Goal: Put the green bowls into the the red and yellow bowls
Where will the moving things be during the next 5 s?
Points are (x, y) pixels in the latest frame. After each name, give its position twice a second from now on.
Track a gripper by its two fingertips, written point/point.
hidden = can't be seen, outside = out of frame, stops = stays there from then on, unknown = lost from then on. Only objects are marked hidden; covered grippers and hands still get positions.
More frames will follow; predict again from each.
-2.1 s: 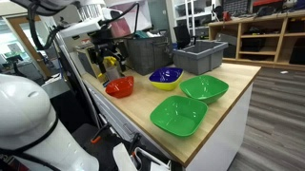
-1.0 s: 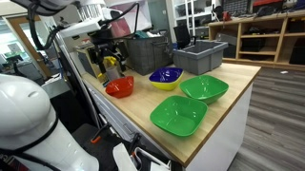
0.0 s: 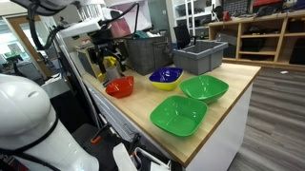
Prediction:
green bowl: (179, 116) (179, 116) (179, 116) (179, 116) (179, 116) (179, 116) (177, 114) (171, 109) (163, 103) (157, 96) (154, 97)
gripper: (124, 70)/(106, 73) (131, 69)/(113, 72) (143, 77)/(127, 79) (155, 80)/(140, 81) (169, 88)/(153, 87) (174, 105)/(159, 102) (168, 110)/(162, 108) (161, 105)/(159, 105) (151, 101)/(149, 101) (143, 82)/(142, 83) (139, 74)/(138, 74)

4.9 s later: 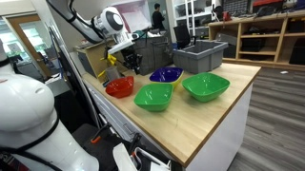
green bowl: (154, 97) (154, 97) (154, 97) (155, 97) (157, 97) (158, 96) (159, 91) (152, 85) (146, 80) (139, 75) (133, 72)
gripper: (139, 73)/(138, 74) (142, 77)/(134, 79) (148, 83)/(134, 85) (149, 92)/(135, 94) (153, 100)/(144, 103) (149, 100)/(147, 101) (149, 97)/(148, 98) (143, 96)/(143, 97) (137, 88)/(136, 89) (129, 80)/(129, 80) (122, 79)/(122, 79)

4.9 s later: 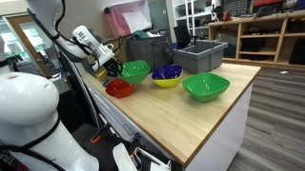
green bowl: (134, 72) (130, 73) (124, 72) (122, 77) (120, 83) (120, 85) (120, 86) (119, 86) (117, 86) stops
gripper: (124, 78)/(123, 78) (120, 79)/(120, 79) (114, 78)/(113, 78) (105, 79)/(104, 80) (108, 81)/(104, 84) (114, 77)/(104, 84) (123, 82)/(117, 85) (126, 87)/(126, 87) (127, 86)/(127, 86) (133, 72)/(127, 75) (145, 64)/(133, 68)

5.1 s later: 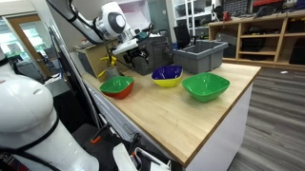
gripper: (148, 63)/(136, 67) (157, 60)/(143, 64) (170, 57)/(154, 63) (183, 62)/(166, 68) (192, 66)/(174, 72) (191, 68)/(173, 74) (190, 79)/(173, 84) (193, 88)/(178, 92) (189, 93)/(183, 94) (188, 88)/(187, 89) (189, 84)/(188, 85)

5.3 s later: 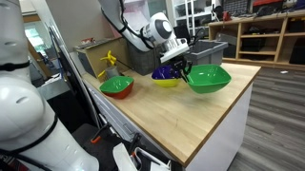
green bowl: (207, 79) (191, 72) (178, 68) (173, 67) (170, 65) (169, 66) (168, 69) (167, 73) stops
gripper: (188, 81)/(187, 82) (175, 73)/(174, 74) (162, 72)/(161, 72) (159, 71)/(158, 72) (157, 68)/(156, 68) (156, 66)/(155, 66) (156, 67)/(155, 67) (157, 66)/(153, 66) (160, 58)/(149, 60) (157, 51)/(143, 53) (145, 42)/(129, 43)

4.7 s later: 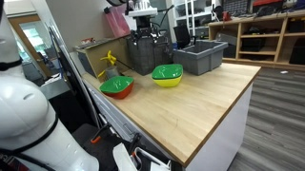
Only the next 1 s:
gripper: (154, 48)/(139, 50) (140, 41)/(123, 42) (119, 24)/(95, 25)

